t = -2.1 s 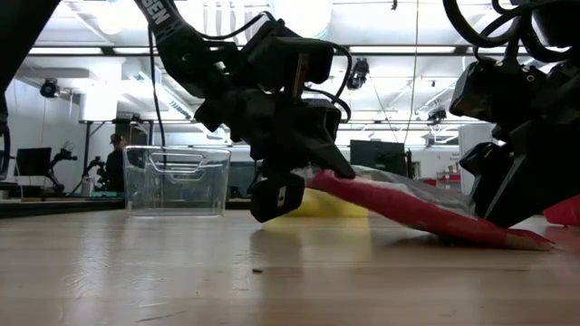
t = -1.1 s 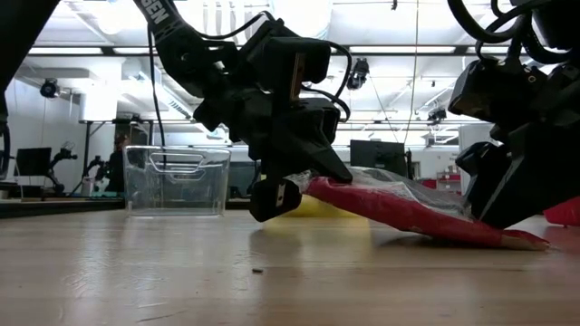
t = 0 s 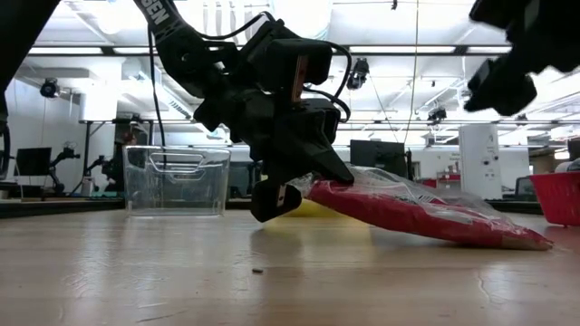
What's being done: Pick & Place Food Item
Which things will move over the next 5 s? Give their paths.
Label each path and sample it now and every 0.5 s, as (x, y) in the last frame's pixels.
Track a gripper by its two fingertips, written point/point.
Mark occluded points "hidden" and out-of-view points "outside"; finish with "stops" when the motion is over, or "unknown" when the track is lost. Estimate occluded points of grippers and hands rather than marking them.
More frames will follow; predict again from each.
red food packet in plastic wrap: (422, 208) (422, 208) (373, 171) (323, 133) (258, 106) (195, 110) (182, 140) (182, 174) (186, 182) stops
robot's left gripper: (347, 184)/(347, 183) (347, 184)/(347, 182) (352, 168)/(352, 167) (321, 97)/(321, 95) (237, 87)/(238, 87) (174, 89)/(174, 89) (169, 124)/(170, 124) (172, 153)/(173, 153) (171, 176)/(174, 177) stops
robot's right gripper: (493, 92)/(468, 118) outside/(485, 38) (526, 26)/(488, 64) (527, 34)/(489, 69) (529, 40)/(490, 74) (529, 40)/(490, 74) (529, 41)/(490, 75) (530, 46)/(491, 79) stops

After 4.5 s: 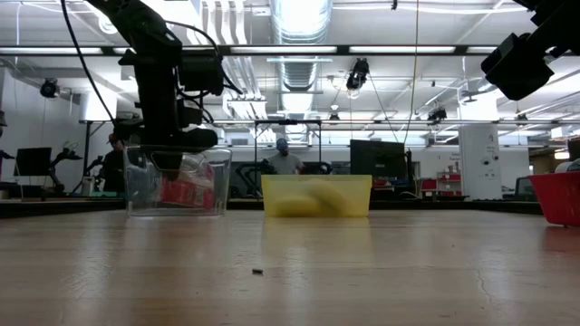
red food packet in plastic wrap: (188, 183) (188, 184) (188, 185) (186, 186) (191, 188) (191, 190) (189, 192) (188, 193) (181, 205) stops
robot's left gripper: (171, 179)/(174, 179) (170, 179)/(175, 180) (168, 179)/(175, 181) (160, 179)/(167, 181) (167, 182)/(177, 184) (164, 181)/(182, 185) (160, 183)/(180, 187) (173, 175)/(194, 178) (181, 168)/(202, 170) (185, 159)/(205, 159) (221, 83)/(233, 75)

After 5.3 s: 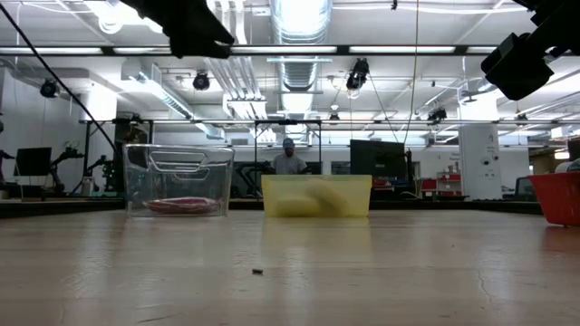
robot's left gripper: (226, 57)/(232, 45) (240, 29)/(237, 12) (200, 24)/(193, 10) (166, 44)/(161, 34) (158, 50)/(151, 42) (157, 72)/(153, 67) (159, 92)/(155, 89) stops
robot's right gripper: (530, 47)/(492, 80) (530, 47)/(491, 80) (530, 47)/(491, 80) (530, 47)/(491, 80) (530, 47)/(492, 80) (530, 46)/(491, 79) (530, 47)/(491, 79) (517, 10)/(479, 49) outside/(475, 27) outside/(461, 22) (517, 59)/(482, 83)

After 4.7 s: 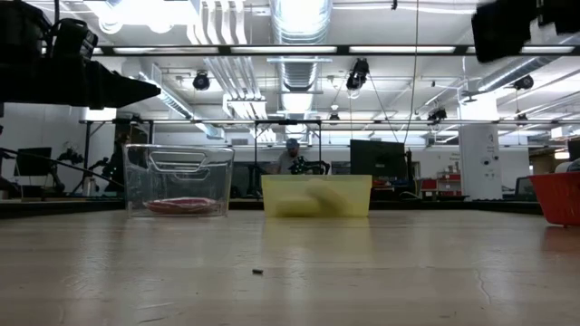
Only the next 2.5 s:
robot's right gripper: outside/(475, 3) (550, 34)/(504, 64) (544, 18)/(503, 47) (542, 38)/(500, 63) (542, 43)/(500, 67) unknown

